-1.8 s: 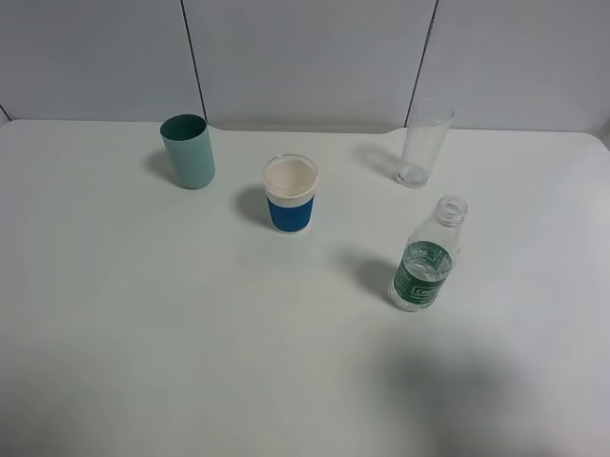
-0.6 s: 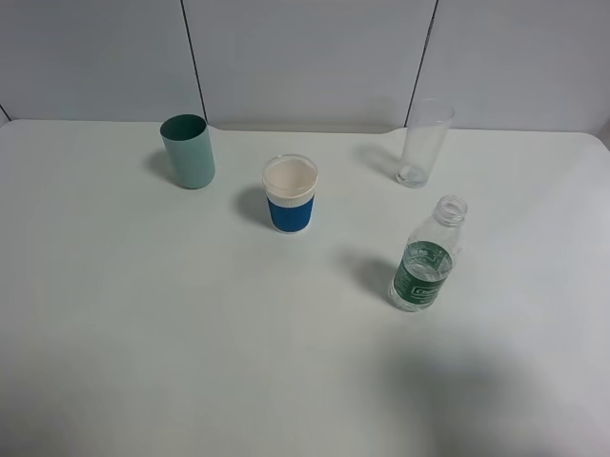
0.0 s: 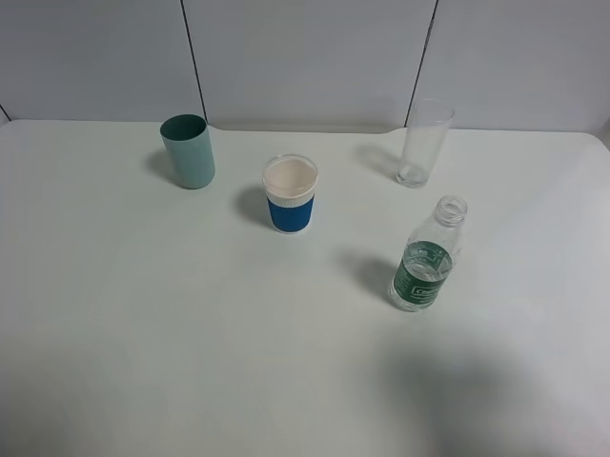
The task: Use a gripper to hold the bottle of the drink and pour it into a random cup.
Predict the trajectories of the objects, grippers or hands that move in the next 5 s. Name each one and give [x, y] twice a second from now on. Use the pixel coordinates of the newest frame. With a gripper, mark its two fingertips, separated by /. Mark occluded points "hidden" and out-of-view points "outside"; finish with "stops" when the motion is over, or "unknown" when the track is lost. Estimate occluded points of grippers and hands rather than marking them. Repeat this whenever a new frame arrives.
black robot gripper: outside outside outside outside outside outside [501, 277]/[548, 219] [495, 282]/[539, 222] [486, 289]/[527, 229] [475, 296]/[514, 238] [467, 304]/[502, 248]

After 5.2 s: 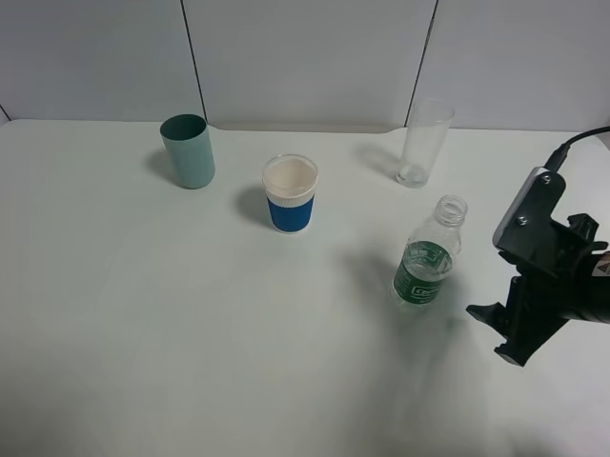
clear plastic bottle with green label: [428, 255] [428, 255] [428, 255] [428, 255] [428, 255] [428, 255] [428, 255] [428, 255] [428, 255] [431, 251] [440, 240]
black robot gripper: [466, 308]/[498, 252] [464, 307]/[498, 252] [449, 311]/[489, 245] [432, 302]/[481, 236] [421, 290]/[479, 230] [418, 300]/[475, 247] [400, 314]/[451, 263] [395, 298]/[439, 236] [395, 285]/[436, 235] [402, 271]/[440, 238] [409, 258]/[449, 230]

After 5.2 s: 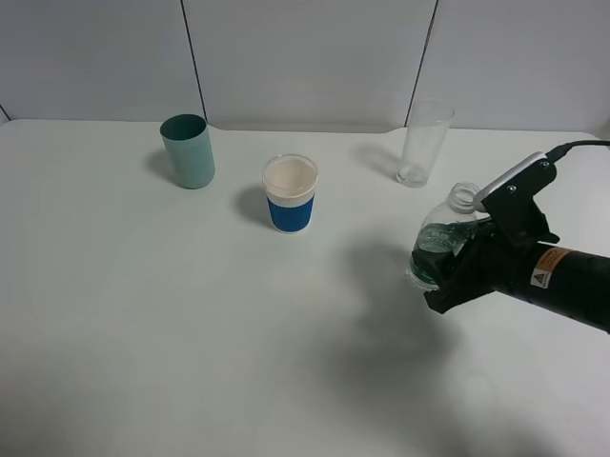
clear plastic bottle with green label: [443, 237] [438, 208] [445, 180] [456, 153] [458, 148] [452, 147] [434, 141] [411, 134] [400, 136] [390, 137] [369, 137]
black robot gripper: [412, 253]/[452, 228] [408, 222]/[444, 202] [419, 192]/[457, 174] [433, 162]/[473, 146] [435, 158]/[476, 141] [424, 157]/[469, 139] [405, 154]/[449, 131] [383, 151]/[425, 122] [377, 156]/[413, 121] [374, 160]/[403, 120] [360, 163]/[381, 117]

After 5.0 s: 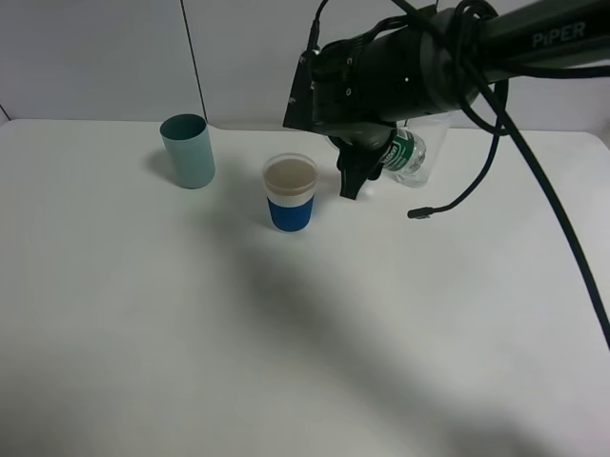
clear plastic bottle with green label: [370, 137] [358, 131] [366, 131] [368, 130] [369, 129] [370, 126] [369, 122] [368, 117] stops
black robot gripper: [360, 164]/[382, 118] [354, 159]/[368, 109] [366, 158]/[369, 107] [372, 157]/[368, 106] [378, 156]/[365, 105] [385, 151]/[362, 102] [388, 146]/[360, 98] [389, 140]/[357, 93] [390, 138]/[355, 91] stops

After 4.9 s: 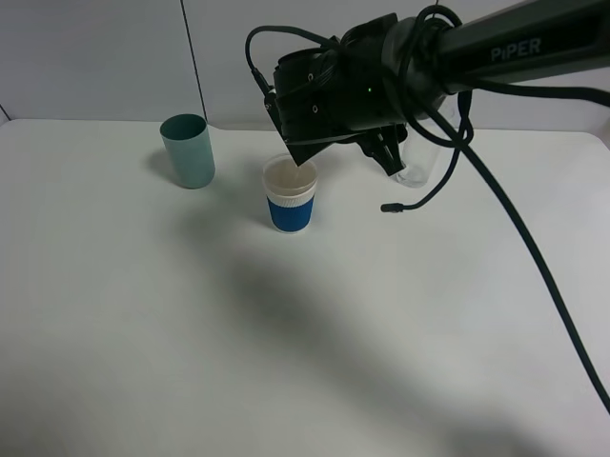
clear plastic bottle with green label: [366, 113] [366, 111] [365, 103] [363, 94] [362, 84] [362, 74] [361, 69] [357, 73] [350, 81] [343, 89] [331, 95]
black robot gripper: [389, 136]/[354, 89] [390, 133]/[352, 89] [389, 124]/[349, 81] [388, 113]/[346, 73] [387, 101]/[344, 64] [386, 90]/[342, 54] [386, 84]/[341, 50] [374, 91]/[345, 55] [354, 102]/[352, 63] [334, 114]/[358, 72] [315, 120]/[351, 85]

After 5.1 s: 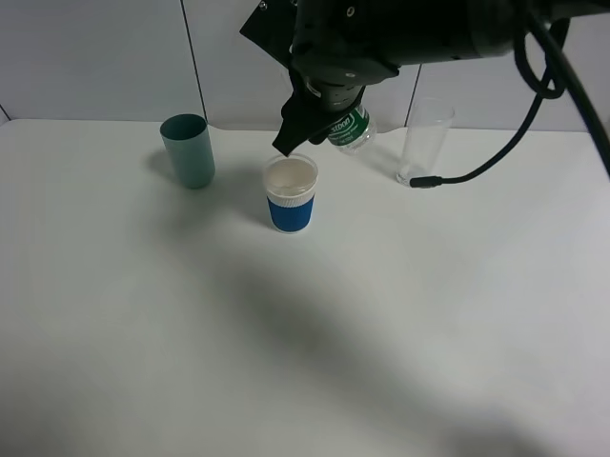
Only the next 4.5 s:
clear plastic bottle with green label: [328, 96] [316, 116] [301, 139] [294, 177] [327, 220] [357, 230] [390, 235] [396, 232] [402, 238] [407, 245]
black robot gripper: [311, 121]/[349, 89] [292, 135]/[336, 114] [273, 159]/[320, 143] [267, 210]/[310, 186] [297, 248]/[341, 221] [326, 251]/[371, 227] [358, 249]/[405, 230] [363, 244]/[410, 227] [368, 249]/[417, 234] [373, 256]/[423, 243]

